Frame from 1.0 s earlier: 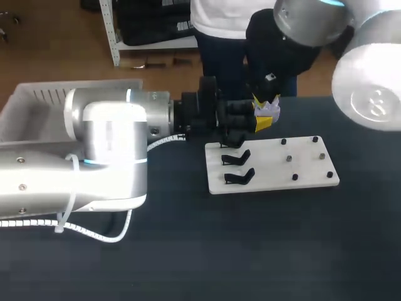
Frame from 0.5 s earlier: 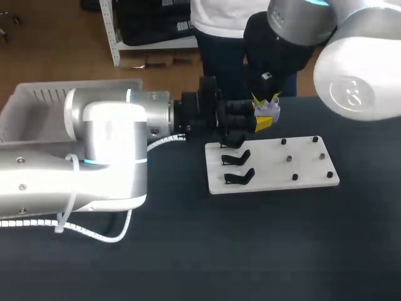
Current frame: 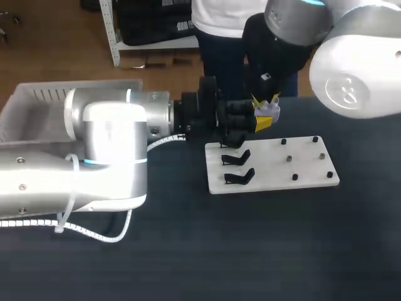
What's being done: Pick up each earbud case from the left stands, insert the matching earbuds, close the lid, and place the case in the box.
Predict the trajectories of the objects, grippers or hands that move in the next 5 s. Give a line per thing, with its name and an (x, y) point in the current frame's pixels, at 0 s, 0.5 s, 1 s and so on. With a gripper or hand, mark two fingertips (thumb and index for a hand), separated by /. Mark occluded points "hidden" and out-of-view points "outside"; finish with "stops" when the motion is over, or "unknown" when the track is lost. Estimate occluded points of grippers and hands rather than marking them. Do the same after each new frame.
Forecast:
robot's right gripper: (262, 104)/(268, 101) (263, 106)/(269, 103) (261, 107)/(267, 104) (260, 108)/(266, 105) (260, 109)/(265, 106) (256, 112)/(268, 105) (256, 110)/(269, 103) (255, 99)/(269, 91) (270, 79)/(286, 75) (270, 92)/(285, 88) (267, 101)/(283, 97)

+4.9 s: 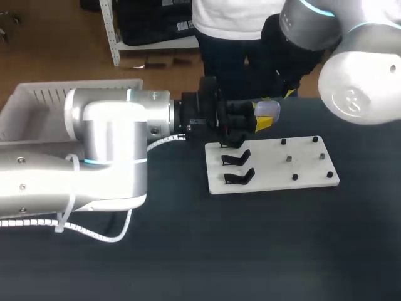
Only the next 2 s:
lavender earbud case: (267, 112) (266, 108) (188, 88) (126, 89) (111, 113)
hand on the right: outside outside (316, 49)/(321, 64) (310, 57)/(317, 70) (305, 105)/(315, 116)
robot's left gripper: (268, 112)/(270, 119) (267, 109)/(269, 116) (198, 82)/(201, 89) (112, 85)/(116, 90) (108, 108)/(112, 112)
robot's right gripper: (267, 99)/(283, 95) (289, 87)/(312, 86) (313, 102)/(355, 104) stops

